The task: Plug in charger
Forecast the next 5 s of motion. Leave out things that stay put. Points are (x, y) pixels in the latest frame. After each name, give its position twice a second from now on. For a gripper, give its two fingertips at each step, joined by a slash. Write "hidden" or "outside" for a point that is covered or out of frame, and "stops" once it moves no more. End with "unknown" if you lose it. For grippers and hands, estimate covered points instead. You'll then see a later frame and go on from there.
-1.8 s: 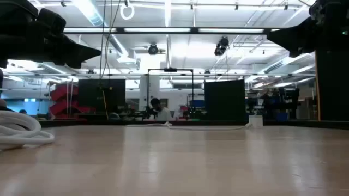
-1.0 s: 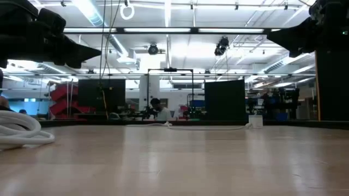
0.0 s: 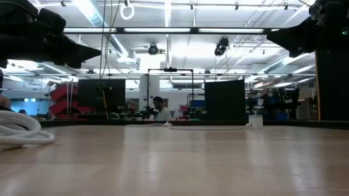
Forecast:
robot's left gripper: (99, 52)/(99, 52) (99, 52)/(99, 52) (99, 52)/(99, 52) (99, 32)/(99, 32) (118, 28)/(118, 27) (178, 56)/(180, 51) (227, 96)/(234, 96) (242, 112)/(251, 112) (241, 118)/(249, 118) (242, 130)/(248, 131) (230, 126)/(230, 126)

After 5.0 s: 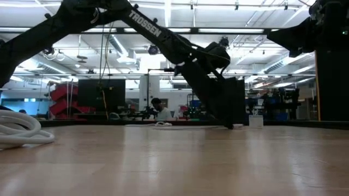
thin white charging cable: (181, 126) (161, 122) (141, 119) (125, 115) (127, 120) (130, 127) stops
robot's left gripper: (230, 126)/(230, 126) (193, 108)/(193, 108) (152, 86)/(152, 86) (139, 95)/(139, 95) (139, 96)/(139, 96) (118, 98)/(114, 95) (80, 57)/(68, 46) outside outside outside outside
robot's right gripper: (268, 36)/(267, 37) (268, 35)/(267, 36) (268, 35)/(267, 36) (268, 35)/(267, 36) (268, 28)/(268, 29) (266, 36)/(266, 37) (265, 40)/(265, 42) (266, 39)/(265, 42) (263, 45)/(263, 50) (261, 50)/(260, 55) (261, 49)/(260, 56)

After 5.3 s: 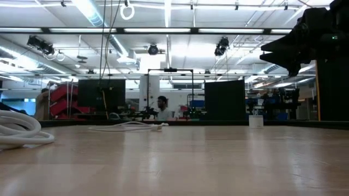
white tower power strip: hidden hidden hidden hidden hidden hidden (198, 48) (207, 78) (230, 42) (195, 46) (185, 54)
bundled white power cord: (16, 130) (16, 130) (16, 130) (16, 130) (41, 129) (72, 129) (91, 128) (95, 127) (119, 128) (139, 126) (141, 125)
robot's left gripper: outside outside outside outside outside (167, 1)/outside (169, 47)/(157, 39) (193, 73)/(187, 66) (228, 19)/(225, 2) (185, 40)/(180, 29) (178, 44)/(171, 34)
robot's right gripper: (261, 49)/(260, 56) (261, 49)/(260, 56) (261, 49)/(260, 57) (261, 49)/(260, 57) (261, 49)/(260, 56) (261, 50)/(260, 56) (261, 49)/(260, 57) (261, 49)/(260, 56) (260, 46)/(259, 53) (275, 13)/(266, 25) outside/(251, 2)

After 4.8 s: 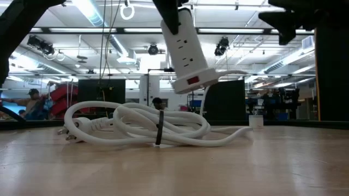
white tower power strip: (187, 53) (182, 54) (182, 54) (182, 54) (182, 54) (181, 77) (182, 92) (184, 93) stops
bundled white power cord: (141, 125) (141, 125) (143, 125) (152, 123) (247, 116) (314, 114) (317, 118) (314, 122) stops
robot's left gripper: (180, 43)/(174, 33) (176, 44)/(169, 34) (176, 44)/(169, 34) (176, 44)/(169, 34) (176, 44)/(170, 34) (177, 58)/(169, 45) (180, 82)/(172, 73) (178, 70)/(172, 62) outside (142, 46)/(135, 41) (151, 67)/(151, 68)
robot's right gripper: (269, 1)/(260, 14) (216, 51)/(213, 53) (181, 116)/(181, 114) (192, 142)/(190, 141) (327, 113)/(321, 113) outside outside outside (308, 72)/(306, 65) (274, 62)/(280, 60) (258, 99)/(266, 98)

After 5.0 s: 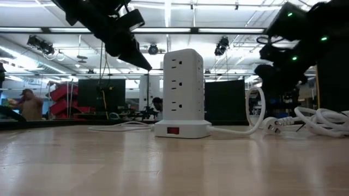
white charger block: (256, 121) (256, 121) (256, 121) (235, 84) (211, 55) (194, 50) (180, 52) (165, 54) (156, 60) (158, 51) (156, 53)
robot's left gripper: (151, 67)/(151, 68) (157, 65)/(156, 65) (159, 70)/(160, 71) (161, 73)/(162, 75) (187, 43)/(190, 45) (192, 48)/(198, 50) (191, 52)/(194, 55) (171, 59)/(171, 61) (161, 58)/(160, 57) (165, 48)/(163, 45) (164, 50)/(162, 47)
robot's right gripper: (258, 99)/(266, 98) (252, 108)/(262, 109) (245, 127)/(252, 126) (231, 98)/(234, 100) (202, 42)/(203, 48) (183, 44)/(183, 50) (179, 46)/(179, 52) (183, 33)/(180, 48) (165, 61)/(166, 66) (156, 48)/(158, 53) (159, 55)/(160, 58)

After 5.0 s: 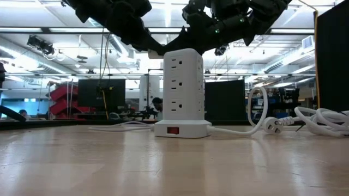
white charger block: (156, 53) (144, 98) (132, 120) (127, 123) (132, 110) (139, 89) (146, 68) (160, 38) (173, 11) (177, 12) (180, 12)
robot's left gripper: (164, 50)/(162, 47) (167, 47)/(163, 42) (160, 52)/(156, 47) (131, 93)/(132, 91) (128, 116)/(131, 114) (128, 131)/(131, 129) (149, 91)/(150, 89) (166, 3)/outside (187, 6)/(184, 0) (191, 6)/(188, 0) (191, 7)/(188, 1)
robot's right gripper: (159, 55)/(160, 58) (159, 58)/(160, 59) (161, 59)/(161, 59) (173, 43)/(173, 44) (174, 48)/(176, 50) (176, 51)/(177, 53) (176, 51)/(177, 53) (171, 20)/(171, 25) (170, 17)/(171, 26) (171, 30)/(172, 31) (171, 30)/(172, 34)

